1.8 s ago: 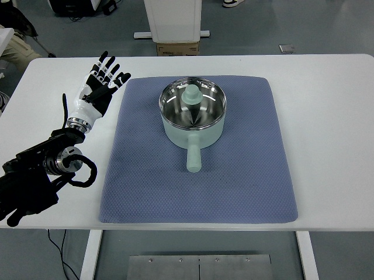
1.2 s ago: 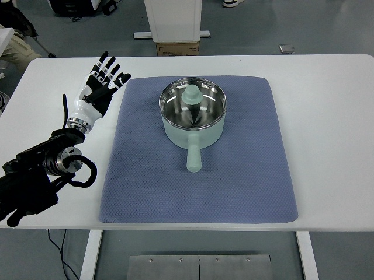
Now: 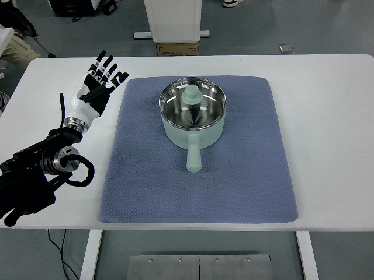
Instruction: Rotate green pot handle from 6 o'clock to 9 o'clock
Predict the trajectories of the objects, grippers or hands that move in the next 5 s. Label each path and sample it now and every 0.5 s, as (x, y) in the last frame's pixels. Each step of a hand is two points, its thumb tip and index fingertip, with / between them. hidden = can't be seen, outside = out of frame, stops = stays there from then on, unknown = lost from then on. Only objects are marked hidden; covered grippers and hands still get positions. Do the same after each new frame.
black and white robot hand: (127, 74)/(120, 72) (123, 69)/(116, 66) (118, 62)/(111, 59) (114, 51)/(107, 47) (127, 40)/(119, 28) (155, 34)/(150, 11) (187, 45)/(190, 3) (211, 71)/(223, 13) (225, 100)/(246, 34) (235, 126)/(269, 57) (236, 156)/(288, 92)

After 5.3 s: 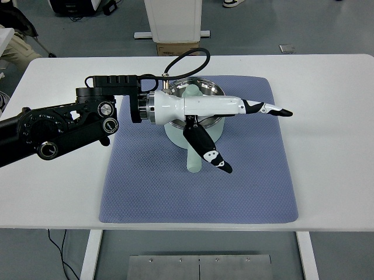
black and white robot hand: (231, 171)/(292, 114) (217, 189)/(280, 148) (204, 197)/(268, 169) (192, 193)/(256, 173) (180, 188)/(243, 173) (181, 187)/(245, 169) (175, 189)/(237, 172) (167, 184)/(228, 176) (169, 185)/(230, 181) (159, 184)/(218, 188) (150, 178)/(208, 186)

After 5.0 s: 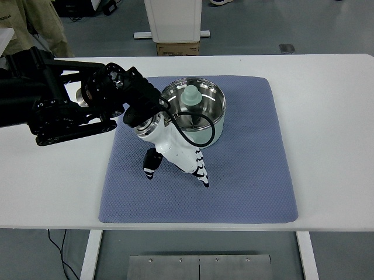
green pot with glass lid: (191, 116) (188, 116) (186, 115) (183, 115) (181, 114) (180, 113) (179, 113) (177, 111) stops
black and white robot hand: (150, 178)/(208, 187) (137, 168)/(191, 179) (129, 159)/(182, 173) (116, 160)/(168, 174) (108, 155)/(161, 168) (104, 153)/(157, 165) (96, 155)/(149, 168) (83, 144)/(134, 157) (76, 135)/(127, 145) (84, 141)/(136, 150) (93, 147)/(146, 155)

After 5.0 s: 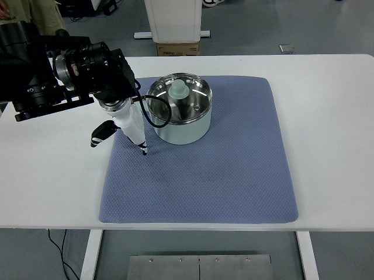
black and white robot hand: (92, 146)/(145, 155) (127, 170)/(185, 176) (176, 175)/(241, 158) (206, 157)/(266, 125) (200, 110)/(235, 83) (195, 62)/(204, 41) (178, 34)/(169, 21) (157, 44)/(144, 38) (142, 53)/(130, 52) (131, 57)/(121, 60) (125, 60)/(116, 63)

